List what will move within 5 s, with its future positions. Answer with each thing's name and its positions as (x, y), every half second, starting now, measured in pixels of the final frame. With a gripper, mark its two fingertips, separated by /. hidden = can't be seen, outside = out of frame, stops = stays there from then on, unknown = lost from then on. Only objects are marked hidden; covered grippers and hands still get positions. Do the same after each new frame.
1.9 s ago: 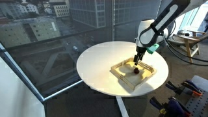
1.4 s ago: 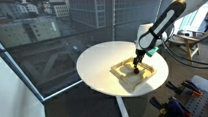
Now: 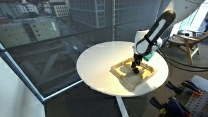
dark red round fruit: (136, 71) (136, 71) (136, 71) (136, 71) (136, 71) (136, 69) (136, 67) (136, 64) (137, 62) (138, 59) (139, 57)
gripper: (138, 66)/(134, 70) (138, 67)/(134, 71) (138, 67)/(134, 71) (137, 68)/(134, 71) (137, 68)/(134, 71) (137, 67)/(134, 70) (136, 64)/(134, 67) (137, 62)/(134, 65) (138, 60)/(135, 62) (139, 57)/(136, 60) (140, 54)/(137, 57)

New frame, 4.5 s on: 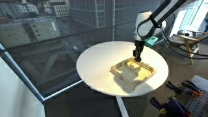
dark red round fruit: (138, 59) (139, 57) (141, 55) (142, 53) (144, 52) (146, 51) (147, 50) (148, 50) (149, 50) (149, 50) (149, 51)
gripper: (139, 57)/(136, 59) (140, 54)/(137, 57) (142, 52)/(138, 55) (144, 51)/(140, 53) (146, 51)/(142, 52) (149, 50)/(144, 51) (150, 49)/(145, 51) (150, 49)/(145, 50) (152, 49)/(146, 50) (152, 49)/(147, 50) (151, 50)/(146, 51)

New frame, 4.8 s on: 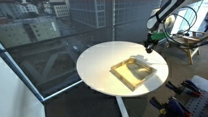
dark red round fruit: (149, 51) (148, 52) (149, 54) (151, 55) (151, 56) (151, 58) (151, 59) (151, 59) stops
gripper: (152, 50)/(147, 50) (150, 52)/(145, 52) (152, 53)/(147, 53) (153, 54)/(148, 55) (154, 55)/(149, 56) (154, 57)/(149, 58) (154, 58)/(149, 58) (153, 59)/(148, 59) (153, 59)/(149, 60) (155, 58)/(147, 59) (155, 57)/(147, 59)

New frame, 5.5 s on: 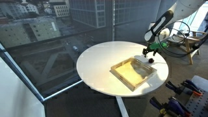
gripper: (153, 56)/(145, 57) (152, 54)/(144, 55) (150, 52)/(142, 53) (149, 51)/(141, 52) (150, 49)/(142, 51) (150, 48)/(142, 50) (149, 47)/(141, 49) (147, 47)/(139, 49) (145, 47)/(138, 50) (144, 47)/(137, 50) (145, 44)/(138, 47)

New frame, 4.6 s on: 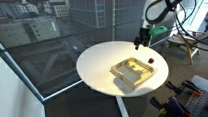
gripper: (144, 47)/(137, 49) (146, 44)/(138, 47) (148, 41)/(140, 43) (149, 38)/(142, 41) (152, 36)/(144, 38) (155, 32)/(147, 34) (157, 29)/(150, 31) (158, 28)/(150, 30) (158, 27)/(151, 29) (162, 27)/(154, 29) (163, 28)/(156, 30)

